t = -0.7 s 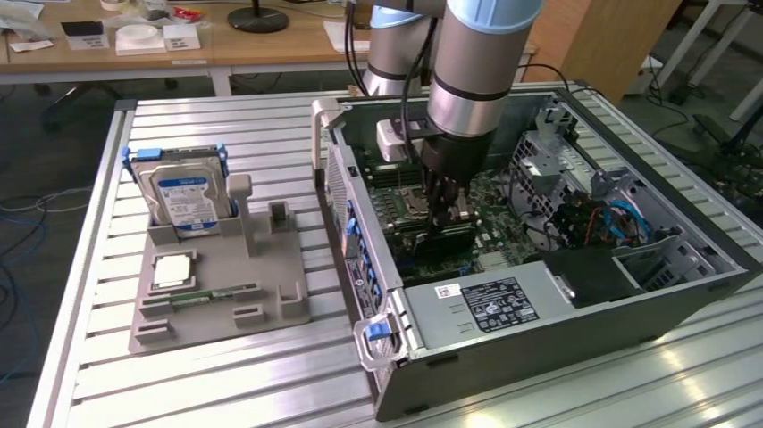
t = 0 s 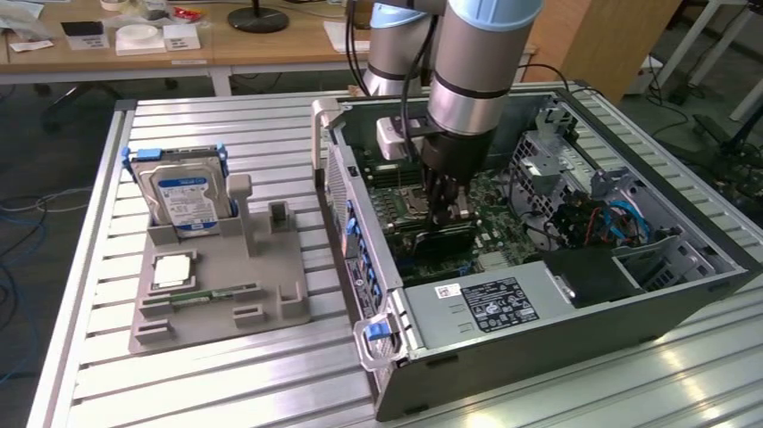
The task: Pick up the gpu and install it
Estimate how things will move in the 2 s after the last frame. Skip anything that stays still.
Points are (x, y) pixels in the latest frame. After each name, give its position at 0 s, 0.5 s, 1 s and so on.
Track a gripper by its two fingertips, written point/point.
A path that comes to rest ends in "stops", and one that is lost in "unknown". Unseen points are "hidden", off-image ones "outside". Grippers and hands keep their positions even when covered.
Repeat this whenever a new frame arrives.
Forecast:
gripper: (433, 229)/(433, 229) (435, 224)/(435, 224) (437, 216)/(437, 216) (439, 207)/(440, 207) (442, 200)/(442, 200)

